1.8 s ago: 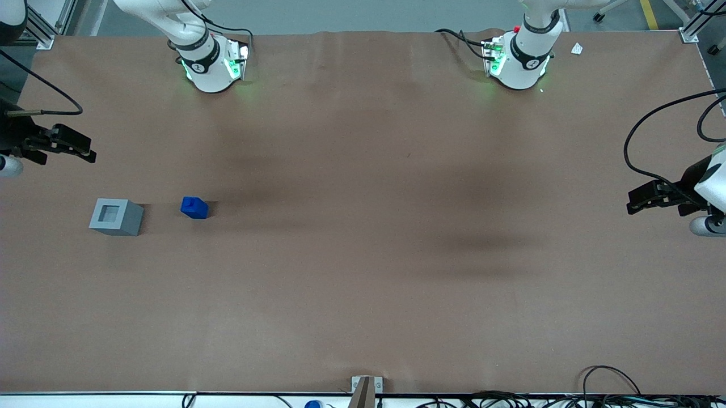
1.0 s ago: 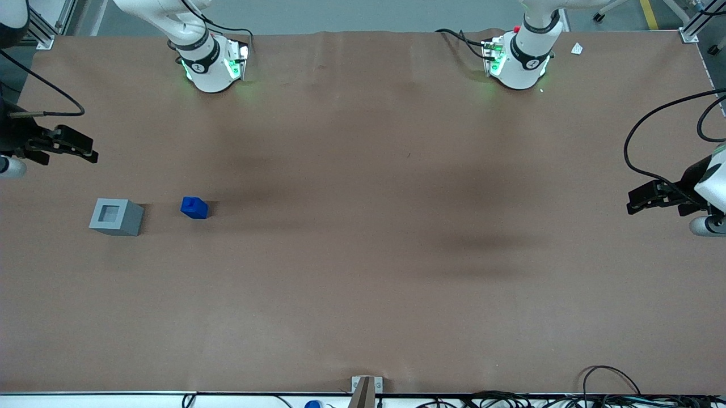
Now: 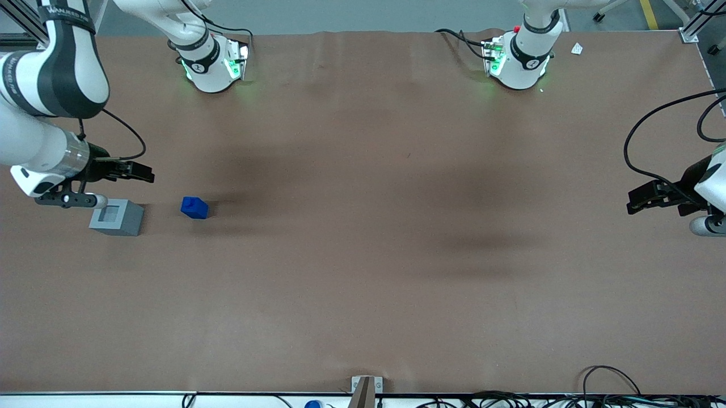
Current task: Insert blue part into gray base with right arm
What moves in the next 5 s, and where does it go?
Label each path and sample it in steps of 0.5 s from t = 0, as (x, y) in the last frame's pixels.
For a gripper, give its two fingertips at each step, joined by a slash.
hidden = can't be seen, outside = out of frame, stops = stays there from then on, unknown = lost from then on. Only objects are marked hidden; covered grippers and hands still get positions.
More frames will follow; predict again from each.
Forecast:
blue part: (195, 207) (195, 207) (195, 207) (195, 207) (195, 207) (194, 208) (185, 212) (160, 215) (129, 213) (104, 208) (93, 208)
left gripper: (153, 181)/(154, 176) (176, 187)/(177, 181) (188, 192)/(190, 186) (198, 201)/(199, 194) (202, 205)/(203, 198) (201, 207)/(202, 200) (192, 210)/(193, 204) (166, 214)/(167, 207) (134, 211)/(135, 205) (108, 207)/(109, 200) (98, 206)/(100, 200)

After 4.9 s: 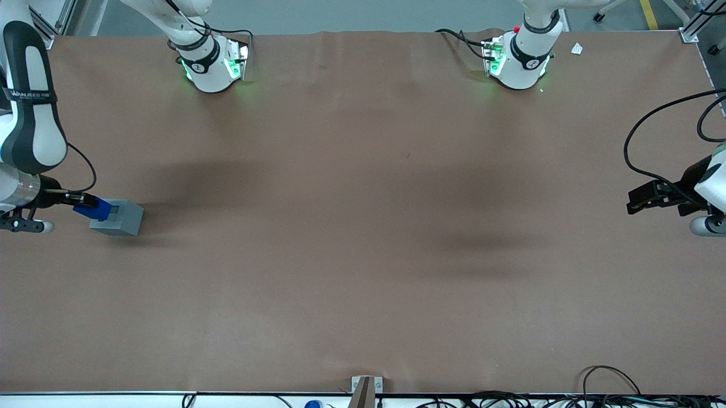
left gripper: (98, 206)/(99, 199) (101, 207)/(102, 200) (103, 207)/(105, 201) (104, 207)/(105, 201) (105, 208)/(106, 201) (105, 212)/(106, 205) (106, 215)/(107, 207) (103, 216)/(103, 208) (92, 212)/(92, 204) (96, 193)/(96, 186) (102, 172)/(103, 164)

